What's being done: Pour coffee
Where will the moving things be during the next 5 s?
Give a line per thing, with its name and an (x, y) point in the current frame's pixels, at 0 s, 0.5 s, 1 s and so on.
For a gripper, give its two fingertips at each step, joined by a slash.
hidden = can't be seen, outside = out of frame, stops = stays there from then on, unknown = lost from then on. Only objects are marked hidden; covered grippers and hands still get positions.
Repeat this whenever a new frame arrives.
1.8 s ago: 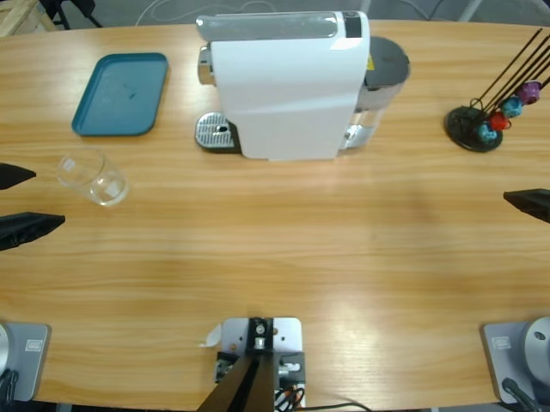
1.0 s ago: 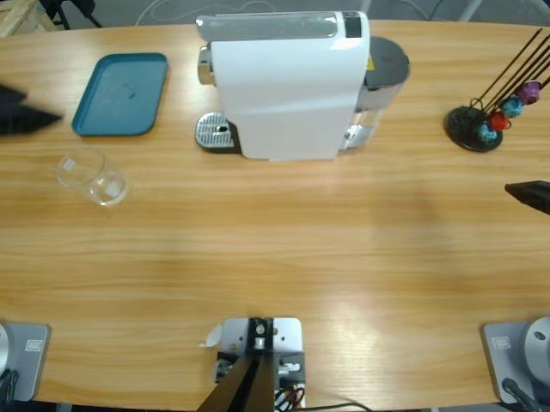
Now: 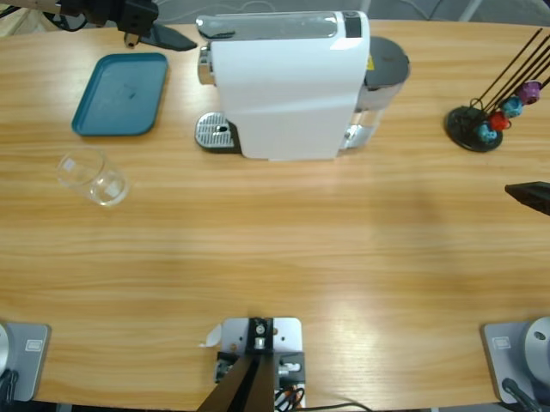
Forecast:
silver coffee machine lever: (266, 27) (268, 20) (270, 14) (286, 12) (306, 10) (326, 9) stops
robot's left gripper: (184, 29)/(199, 0) (195, 14)/(195, 14) (184, 9)/(184, 9) outside (23, 86)/(62, 140) (11, 111)/(52, 169) (17, 103)/(59, 162) (32, 113)/(70, 177) (35, 114)/(73, 178) (37, 121)/(75, 183) (23, 118)/(68, 171)
robot's right gripper: (535, 193)/outside (535, 193)/outside (536, 192)/outside (547, 176)/outside outside (523, 104)/outside (529, 102)/(545, 106) (535, 99)/(541, 100) (539, 96)/(539, 96) outside (540, 43)/(540, 43)

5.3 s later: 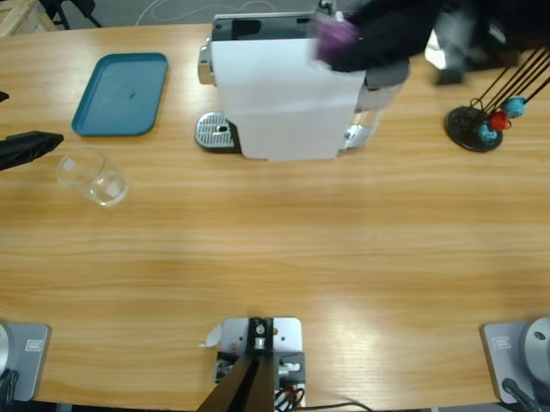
silver coffee machine lever: (326, 9) (326, 9) (326, 9) (326, 9) (326, 9) (326, 9) (326, 9) (325, 9) (318, 8) (282, 11) (265, 16)
purple coffee capsule: (333, 38) (193, 10) (231, 11) (232, 17) (235, 18) hidden hidden hidden hidden hidden hidden
robot's left gripper: outside/(37, 146) outside/(36, 150) outside/(37, 149) outside/(39, 155) outside/(40, 157) outside/(40, 157) outside/(24, 151) outside/(18, 144) outside/(16, 150) outside/(15, 155) outside/(13, 147)
robot's right gripper: (357, 33)/(357, 33) outside outside (248, 5)/(248, 5) (243, 37)/outside (221, 14)/(221, 14) (393, 23)/(393, 23) outside outside outside (224, 0)/(224, 0)

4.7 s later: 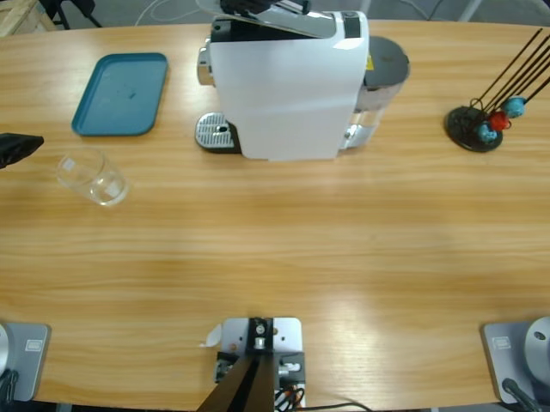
silver coffee machine lever: (266, 13) (265, 17) (264, 21) (265, 26) stops
clear glass cup: (93, 177) (93, 177) (93, 177) (93, 177) (93, 177) (93, 177) (93, 177) (93, 177) (95, 176) (101, 175) (117, 150)
robot's left gripper: outside/(11, 149) outside/(13, 147) outside/(6, 137) outside/(6, 137) outside outside/(21, 168) (27, 174)/(79, 191) (33, 169)/(87, 180) (62, 169)/(104, 176) (83, 169)/(83, 169) (123, 153)/(123, 153)
robot's right gripper: outside (228, 8)/(228, 8) (232, 13)/(232, 13) (233, 26)/(233, 26) outside (429, 113)/(500, 45) (474, 143)/(548, 92) (451, 141)/(526, 93) (433, 142)/(507, 95) (428, 141)/(502, 94) (448, 155)/(519, 98)

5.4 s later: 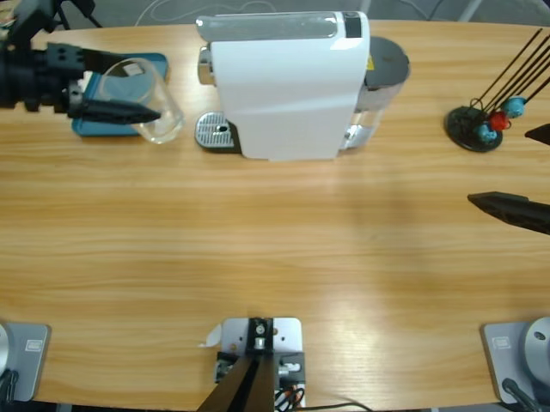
clear glass cup: (142, 100) (165, 106) (189, 112) (206, 110) stops
robot's left gripper: (133, 89)/(133, 89) (159, 100)/(159, 100) (185, 102)/(185, 102) (206, 95)/(206, 95) (203, 104)/(204, 109) (198, 87)/(208, 129) (136, 61)/(157, 107) (79, 130)/(108, 171) (74, 131)/(106, 172) (81, 126)/(113, 166) (85, 121)/(118, 160)
robot's right gripper: (495, 202)/outside (498, 199)/outside (500, 201)/outside (496, 201)/outside (496, 201)/outside (494, 201)/outside (534, 91)/outside outside outside outside outside

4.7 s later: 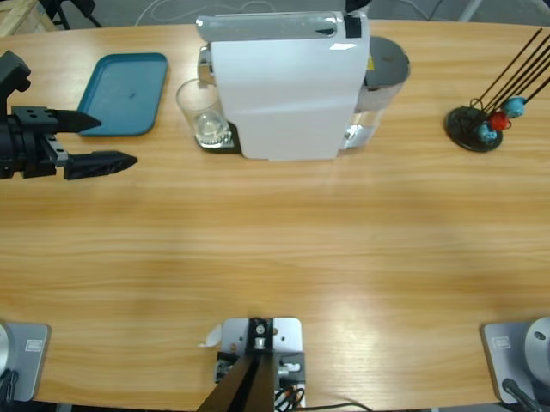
robot's left gripper: (82, 124)/(115, 163) (86, 124)/(118, 163) (87, 124)/(119, 163) (92, 134)/(123, 175) (88, 135)/(118, 178) (56, 130)/(86, 185) (71, 120)/(105, 168) (79, 123)/(113, 170) (83, 126)/(116, 171) (86, 122)/(119, 166) (88, 118)/(123, 162)
robot's right gripper: outside (354, 5)/outside outside outside (482, 33)/(547, 7) (527, 189)/outside (522, 187)/outside (516, 185)/outside (508, 187)/outside stops

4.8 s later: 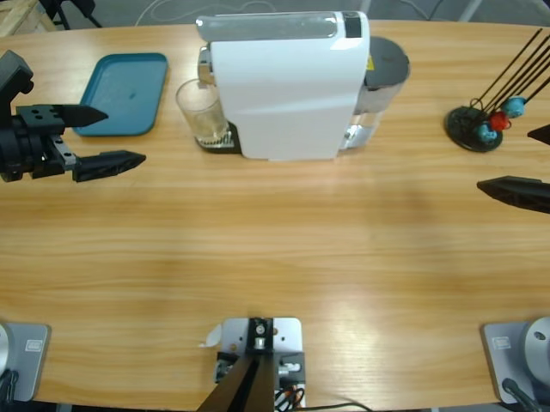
robot's left gripper: (88, 118)/(123, 162) (88, 117)/(122, 161) (86, 115)/(120, 160) (86, 114)/(120, 159) (82, 112)/(116, 158) (81, 107)/(113, 159) (40, 67)/(78, 114) (98, 51)/(113, 102) (144, 62)/(152, 107) (169, 62)/(175, 107) (187, 72)/(192, 114)
robot's right gripper: (504, 188)/outside (504, 188)/outside (501, 192)/outside (500, 192)/(548, 139) (500, 192)/(548, 139) (500, 192)/(548, 139) (493, 194)/(542, 142) (489, 195)/(537, 143) (469, 195)/(517, 145) (467, 197)/(514, 148) (461, 199)/(508, 151)

